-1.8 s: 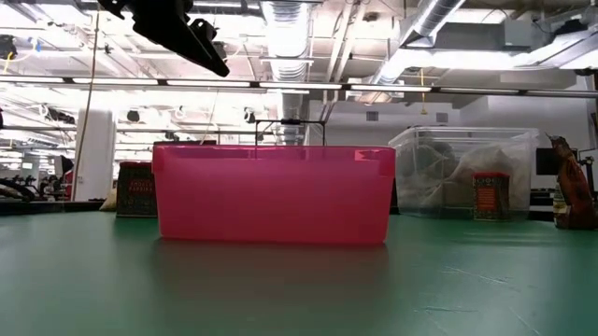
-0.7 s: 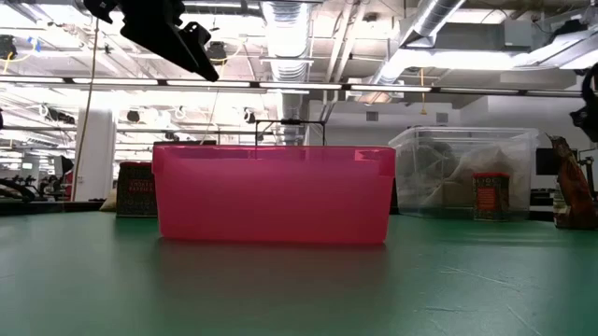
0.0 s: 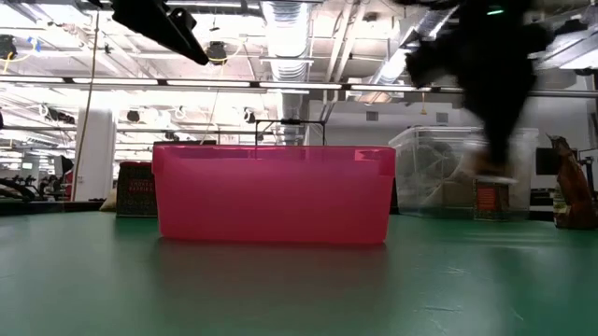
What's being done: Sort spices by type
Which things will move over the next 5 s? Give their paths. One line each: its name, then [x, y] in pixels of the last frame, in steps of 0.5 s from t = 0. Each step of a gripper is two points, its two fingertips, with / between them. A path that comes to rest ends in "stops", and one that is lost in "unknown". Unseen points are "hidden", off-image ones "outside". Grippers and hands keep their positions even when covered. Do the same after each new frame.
small spice jar: [494, 163] [349, 130] hidden hidden hidden hidden hidden hidden hidden hidden hidden
smoked paprika tin: [138, 189] [138, 189] [138, 189] [138, 189] [138, 189] [138, 189] [138, 189] [138, 189] [139, 188] [139, 183] [218, 101]
robot's left gripper: [206, 61]/[189, 53] [200, 104]/[185, 101] [192, 117]/[183, 114] [186, 117]/[177, 113] [181, 119]/[176, 115] [165, 133]/[158, 129] [156, 152]/[144, 153] [153, 163]/[141, 167] [150, 179]/[139, 181] [153, 173]/[144, 173] [223, 99]/[213, 93]
robot's right gripper: [490, 163]/[488, 163] [346, 134]/[350, 135] [321, 173]/[322, 173] [323, 200]/[325, 199] [313, 148]/[319, 151] [309, 112]/[319, 117] [319, 64]/[328, 75] [321, 76]/[330, 84] [318, 69]/[327, 78] [326, 75]/[334, 84] [371, 79]/[380, 90]

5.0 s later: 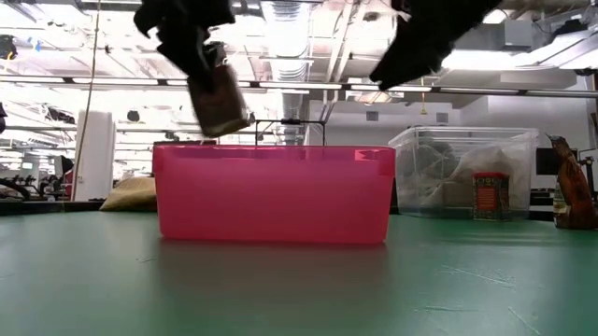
smoked paprika tin: [218, 101] [265, 136] [251, 161] hidden hidden hidden hidden hidden hidden hidden hidden
robot's left gripper: [223, 99]/[213, 93] [271, 127]/[254, 129] [276, 136]/[246, 148] [257, 159]/[227, 169] [265, 155]/[226, 169] [216, 106]/[172, 110] [38, 56]/outside outside outside outside [86, 93]/[18, 96]
robot's right gripper: [371, 79]/[380, 90] [390, 70]/[397, 85] [395, 62]/[401, 79] [395, 62]/[401, 78] [395, 62]/[401, 78] [398, 69]/[404, 82] [386, 57]/[394, 71] [387, 53]/[395, 70] [387, 57]/[395, 75] stops

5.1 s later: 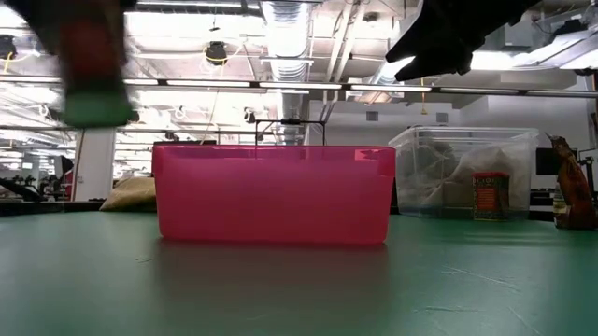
dark spice tin with red label: [93, 67] [283, 95] [319, 119] [308, 133] [290, 171] hidden hidden hidden hidden hidden hidden
robot's left gripper: [123, 62]/[61, 62] [271, 94]/[275, 81] [305, 121]/[311, 111] [318, 119]/[287, 132] [307, 154]/[277, 162] [306, 157]/[267, 165] [313, 98]/[277, 111] [295, 89]/[264, 91] [235, 61]/[217, 60] [199, 95]/[189, 92] [201, 98]/[186, 95]
robot's right gripper: [386, 59]/[396, 78] [393, 79]/[407, 96] [431, 66]/[443, 80] [437, 63]/[446, 79] [437, 74]/[448, 89] [438, 75]/[448, 90] [473, 72]/[476, 90] outside outside outside outside

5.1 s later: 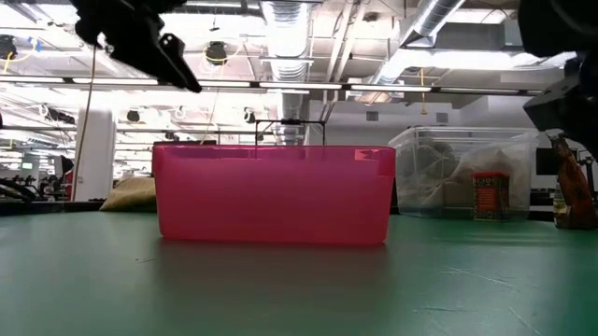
dark spice tin with red label: hidden hidden [363, 97] [341, 121] hidden hidden hidden hidden hidden hidden hidden
brown spice bag: [573, 187] [573, 187] [573, 187] [573, 187] [573, 187] [573, 187] [573, 187] [573, 187] [573, 187] [578, 187] [585, 188]
robot's left gripper: [200, 89]/[186, 87] [209, 81]/[198, 74] [208, 101]/[205, 85] [201, 81]/[197, 61] [198, 85]/[194, 66] [197, 88]/[192, 69] [192, 89]/[185, 72] [192, 88]/[185, 74] [191, 90]/[182, 77] stops
robot's right gripper: outside [482, 112]/[450, 103] [353, 106]/[337, 89] [351, 137]/[327, 117] [353, 170]/[326, 152] [355, 162]/[318, 131] [429, 154]/[420, 141] [489, 147]/[448, 145] [527, 168]/[482, 168] [515, 174]/[469, 171] [528, 190]/[480, 187]

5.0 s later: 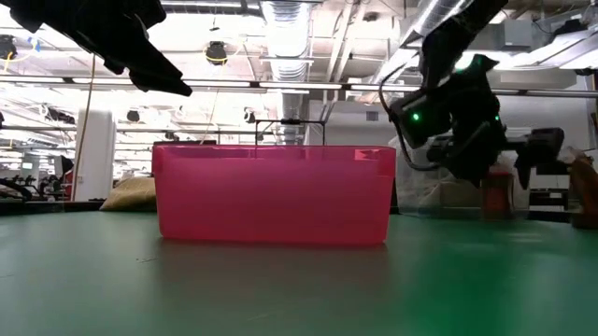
red-lidded spice tin: [497, 196] [498, 196] [493, 196] [493, 196] [493, 196] [493, 196] [493, 196] [493, 196] [493, 196] [476, 185] [420, 148]
robot's left gripper: [190, 91]/[181, 78] [191, 90]/[182, 77] [191, 90]/[182, 76] [191, 90]/[182, 76] [189, 86]/[176, 73] [188, 82]/[172, 71] [187, 83]/[170, 70] [181, 89]/[162, 76] [184, 85]/[166, 70] [183, 86]/[165, 71] [185, 85]/[170, 69]
robot's right gripper: [529, 188]/[480, 185] [516, 199]/[486, 196] [419, 177]/[415, 176] [442, 167]/[438, 162] [443, 136]/[469, 127] [483, 143]/[525, 141] [467, 157]/[512, 151] [473, 179]/[521, 178] [464, 190]/[506, 191] [468, 198]/[493, 199] [393, 124]/[412, 135]

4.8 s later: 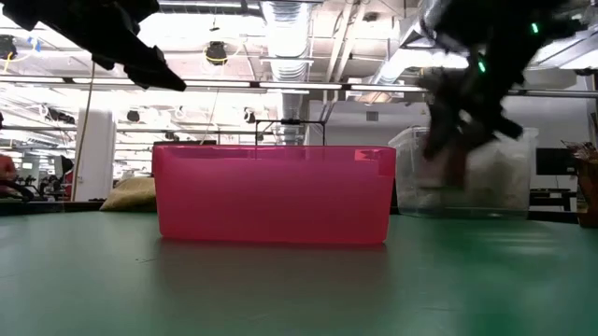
red-lidded spice tin: [446, 162] [370, 119] [362, 121] [357, 127] [342, 130] [333, 131] [333, 131] [332, 131] [330, 138] [327, 141] [333, 149]
robot's left gripper: [184, 86]/[166, 71] [184, 87]/[170, 71] [180, 93]/[165, 78] [177, 97]/[163, 81] [166, 135]/[149, 123] [164, 143]/[145, 132] [175, 182]/[154, 186] [197, 190]/[180, 201] [205, 197]/[190, 208] [206, 196]/[190, 206] [209, 192]/[189, 204]
robot's right gripper: [422, 157]/[443, 166] [353, 115]/[373, 121] [343, 127]/[364, 124] [343, 130]/[365, 127] [326, 136]/[349, 135] [324, 127]/[348, 127] [326, 124]/[350, 124] [322, 134]/[347, 134] [310, 143]/[337, 145] [300, 145]/[330, 151] [304, 154]/[336, 161]

